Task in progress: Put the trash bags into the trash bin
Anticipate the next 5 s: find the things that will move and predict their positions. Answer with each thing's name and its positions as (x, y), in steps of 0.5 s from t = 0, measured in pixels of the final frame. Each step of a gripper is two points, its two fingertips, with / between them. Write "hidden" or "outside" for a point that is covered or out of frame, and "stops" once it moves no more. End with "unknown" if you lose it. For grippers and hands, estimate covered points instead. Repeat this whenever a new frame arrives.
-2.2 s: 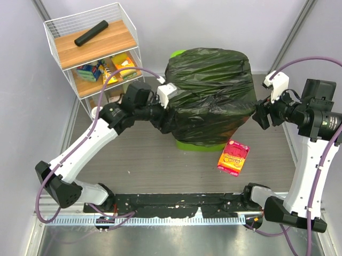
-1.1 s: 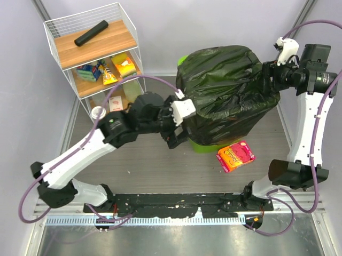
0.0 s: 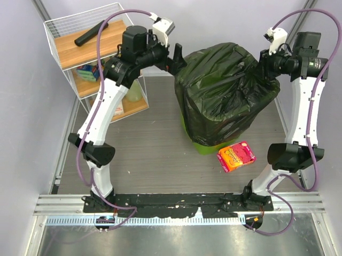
black trash bag: (223, 92) (221, 92) (221, 92) (221, 92) (221, 92) (220, 92) (220, 92) (218, 90) (216, 91) (215, 96) (215, 98)
robot's left gripper: (170, 53)/(187, 64) (172, 56)/(187, 64) (176, 61)/(182, 65) (179, 63)/(181, 63) (178, 62)/(179, 63) (177, 62)/(179, 62) (177, 62)/(178, 62) (171, 51)/(171, 51) (164, 62)/(164, 62) (159, 84)/(159, 84) (162, 93)/(162, 93)
robot's right gripper: (253, 72)/(257, 71) (250, 72)/(254, 70) (250, 72)/(254, 70) (251, 72)/(255, 70) (250, 72)/(254, 70) (250, 72)/(254, 70) (250, 72)/(254, 70) (250, 72)/(254, 70) (249, 74)/(255, 70) (248, 75)/(258, 70) (248, 78)/(258, 73)

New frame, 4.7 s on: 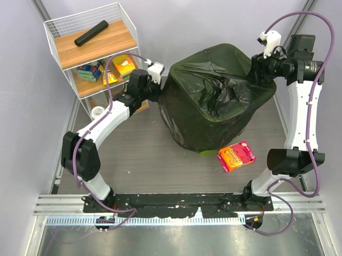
black trash bag: (215, 98) (216, 97) (216, 97) (217, 97) (216, 97) (215, 97) (215, 98) (217, 92) stops
robot's left gripper: (160, 92)/(160, 92) (163, 97)/(163, 97) (162, 98)/(163, 98) (163, 103)/(163, 103) (151, 102)/(165, 110) (138, 80)/(157, 89) (126, 81)/(147, 90) (123, 88)/(143, 98) (124, 91)/(144, 101) (123, 90)/(143, 100) (121, 86)/(141, 96)
robot's right gripper: (248, 76)/(258, 71) (249, 78)/(259, 73) (251, 76)/(262, 71) (251, 72)/(264, 65) (251, 72)/(264, 64) (241, 70)/(254, 61) (210, 85)/(219, 76) (207, 103)/(214, 95) (208, 104)/(216, 94) (214, 83)/(227, 70) (215, 88)/(225, 74)

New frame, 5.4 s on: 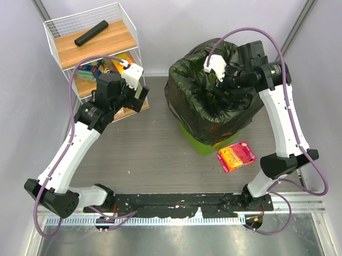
robot's left gripper: (121, 87)/(141, 98) (122, 88)/(142, 98) (123, 90)/(142, 101) (126, 91)/(144, 101) (127, 82)/(146, 93) (128, 85)/(147, 96) (128, 85)/(147, 96) (129, 82)/(149, 93) (130, 82)/(149, 93) (130, 83)/(149, 94) (131, 85)/(149, 96)
robot's right gripper: (216, 99)/(222, 83) (212, 112)/(214, 98) (216, 126)/(218, 114) (217, 116)/(219, 102) (216, 94)/(223, 78) (208, 89)/(217, 77) (207, 97)/(216, 86) (211, 83)/(223, 70) (210, 60)/(224, 48) (207, 54)/(220, 46) (205, 48)/(216, 42)

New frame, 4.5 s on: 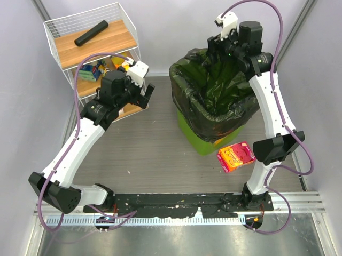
robot's left gripper: (130, 83)/(149, 94) (131, 85)/(149, 96) (131, 84)/(150, 95) (137, 62)/(157, 74) (186, 44)/(201, 62) (201, 50)/(212, 70) (190, 44)/(200, 62) (191, 52)/(200, 67) (192, 58)/(197, 66) (192, 63)/(194, 68) (186, 66)/(190, 71)
robot's right gripper: (207, 54)/(220, 46) (204, 48)/(216, 42) (200, 49)/(215, 41) (214, 52)/(232, 41) (222, 69)/(239, 60) (241, 67)/(260, 61) (239, 71)/(257, 65) (237, 72)/(255, 65) (234, 72)/(248, 62) (227, 87)/(237, 74) (214, 94)/(218, 78)

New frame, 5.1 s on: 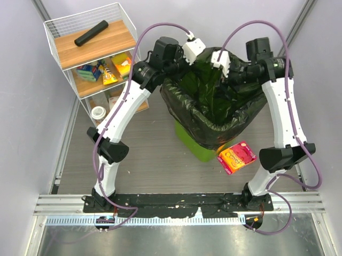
robot's right gripper: (213, 96)/(217, 80) (214, 110)/(217, 95) (219, 122)/(221, 108) (224, 128)/(225, 115) (228, 127)/(229, 114) (227, 123)/(228, 108) (222, 111)/(226, 94) (236, 109)/(242, 92) (232, 121)/(235, 107) (227, 107)/(232, 91) (236, 88)/(249, 73)

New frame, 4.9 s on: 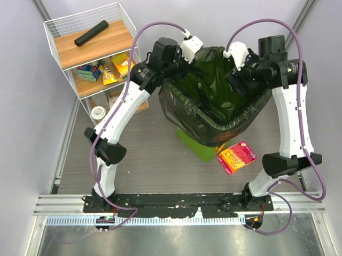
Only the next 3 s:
robot's left gripper: (183, 65)/(188, 70) (171, 61)/(186, 72) (168, 64)/(184, 75) (168, 61)/(184, 71) (120, 59)/(143, 64) (114, 75)/(137, 79) (110, 74)/(133, 77)
robot's right gripper: (234, 89)/(247, 73) (241, 86)/(256, 72) (243, 78)/(261, 65) (252, 69)/(273, 58) (272, 60)/(297, 57) (281, 63)/(308, 63) (281, 68)/(308, 69)

